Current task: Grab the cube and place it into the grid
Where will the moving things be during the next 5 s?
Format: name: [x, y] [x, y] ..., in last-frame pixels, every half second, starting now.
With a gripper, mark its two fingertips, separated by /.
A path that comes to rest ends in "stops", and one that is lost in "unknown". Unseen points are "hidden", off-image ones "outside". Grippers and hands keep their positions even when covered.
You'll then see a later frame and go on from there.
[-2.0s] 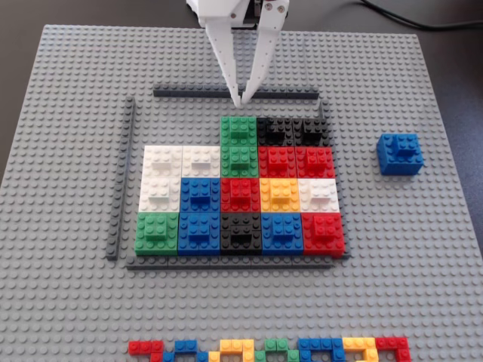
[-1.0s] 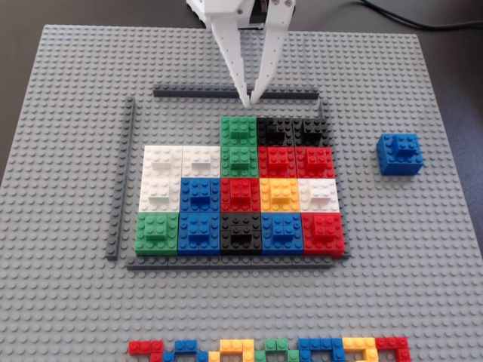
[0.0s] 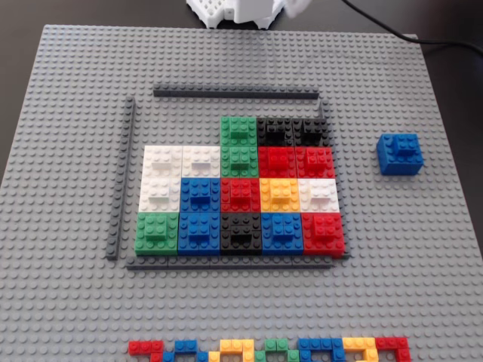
blue brick cube: [399, 154] [399, 154] [399, 154] [399, 154] [399, 154] [399, 154] [399, 154] [399, 154] [399, 154] [401, 144] [409, 96]
white robot gripper: [286, 14]/[293, 14] outside outside outside [391, 146]/[446, 130] [391, 150]/[446, 135] [391, 146]/[445, 130] [393, 146]/[443, 131] [393, 146]/[430, 139] [395, 136]/[421, 135] [400, 86]/[429, 82]

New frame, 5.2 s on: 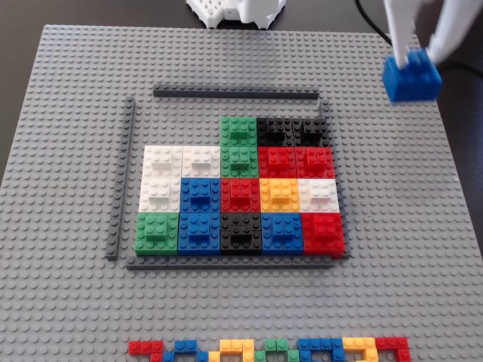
blue brick cube: [412, 77] [308, 80] [203, 83] [191, 107] [199, 125] [200, 130] [202, 133] [206, 133] [210, 134] stops
white robot gripper: [402, 66]/[432, 60] [297, 67]/[326, 67] [192, 68]/[219, 73] [179, 93]/[205, 98] [187, 113]/[212, 116] [188, 119]/[213, 123] [188, 122]/[215, 126] [187, 118]/[224, 124] [186, 115]/[233, 123] [181, 90]/[235, 98] outside

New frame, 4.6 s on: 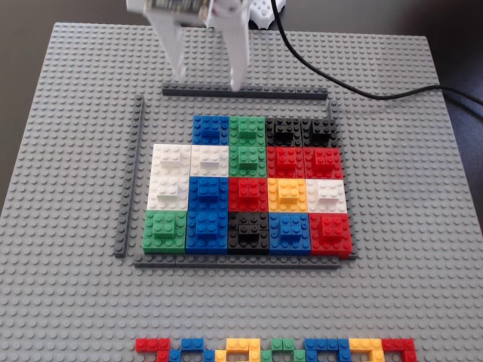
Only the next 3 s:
white robot gripper: [180, 81]/[236, 90] outside outside outside [250, 79]/[258, 75] [246, 92]/[253, 89] [242, 106]/[248, 103]

